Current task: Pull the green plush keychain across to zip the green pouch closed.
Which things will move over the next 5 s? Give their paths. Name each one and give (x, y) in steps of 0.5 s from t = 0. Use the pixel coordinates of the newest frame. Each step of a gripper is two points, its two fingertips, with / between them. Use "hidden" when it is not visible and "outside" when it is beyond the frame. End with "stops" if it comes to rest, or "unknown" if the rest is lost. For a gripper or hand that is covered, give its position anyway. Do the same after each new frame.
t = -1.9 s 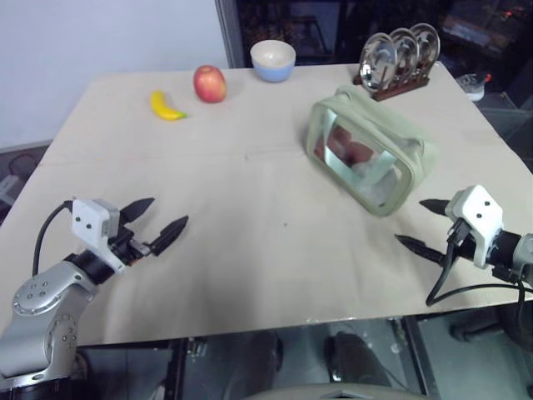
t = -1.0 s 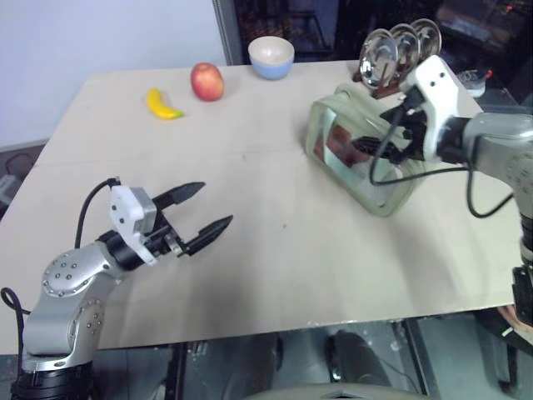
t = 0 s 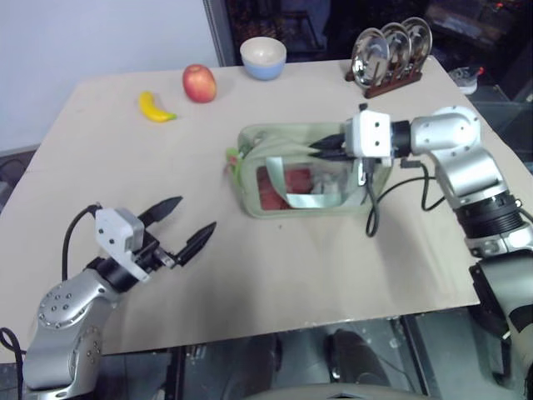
green plush keychain: (234, 161) (234, 161) (234, 161) (234, 161) (235, 159) (236, 158) (238, 155) (242, 151) (245, 152) (246, 154) (246, 146)
left gripper: (183, 197)/(217, 222) (211, 194)/(243, 216) (218, 185)/(251, 203) (201, 175)/(234, 187) (215, 167)/(240, 181) (233, 171)/(241, 175) (235, 170)/(243, 178) (233, 169)/(245, 184) (233, 168)/(246, 187) (240, 164)/(250, 187) (243, 154)/(248, 174)
right gripper: (308, 146)/(307, 155) (300, 154)/(303, 178) (301, 150)/(304, 176) (306, 156)/(307, 167) (307, 159)/(307, 167) (306, 161)/(305, 169) (306, 167)/(306, 175) (307, 174)/(307, 181) (312, 179)/(311, 186) (316, 181)/(315, 189) (314, 176)/(314, 184)

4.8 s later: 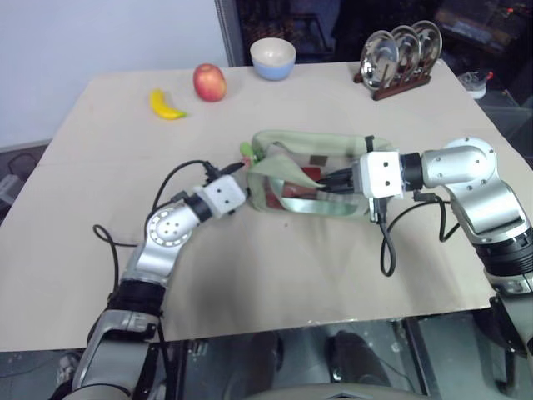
green pouch with clear window: (321, 174) (317, 172) (313, 170) (311, 170) (309, 169) (308, 169) (309, 168) (310, 166) (308, 166) (303, 161) (297, 154)
green plush keychain: (247, 154) (245, 135) (254, 112) (267, 117) (279, 122) (283, 123) (281, 119) (281, 117) (281, 116) (300, 100) (324, 80)
left gripper: (245, 162)/(252, 187) (239, 141)/(243, 154) (247, 113)/(247, 118) (240, 136)/(248, 143) (234, 158)/(248, 168) (236, 169)/(250, 177) (242, 174)/(249, 177) (243, 173)/(250, 174) (244, 173)/(251, 174) (240, 172)/(247, 174) (235, 171)/(242, 173)
right gripper: (316, 182)/(316, 189) (311, 169)/(311, 177) (305, 157)/(305, 166) (303, 159)/(303, 167) (302, 160)/(302, 168) (305, 144)/(304, 158) (314, 101)/(309, 132) (282, 110)/(287, 136) (277, 112)/(285, 132) (297, 98)/(303, 114) (321, 81)/(326, 93)

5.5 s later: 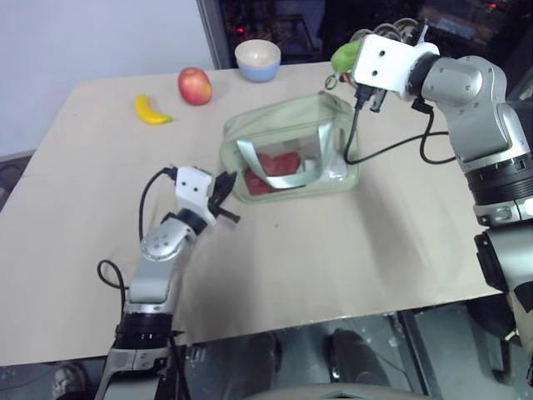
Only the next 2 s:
green pouch with clear window: (291, 148) (287, 154) (282, 160) (283, 161) (293, 161)
green plush keychain: (348, 61) (372, 128) (366, 169) (360, 173) (369, 176)
left gripper: (231, 171)/(236, 173) (226, 171)/(232, 172) (222, 171)/(228, 172) (218, 170)/(229, 173) (213, 172)/(242, 183)
right gripper: (346, 63)/(348, 71) (372, 129)/(372, 136) (365, 173)/(363, 179) (361, 174)/(358, 182) (371, 162)/(361, 189)

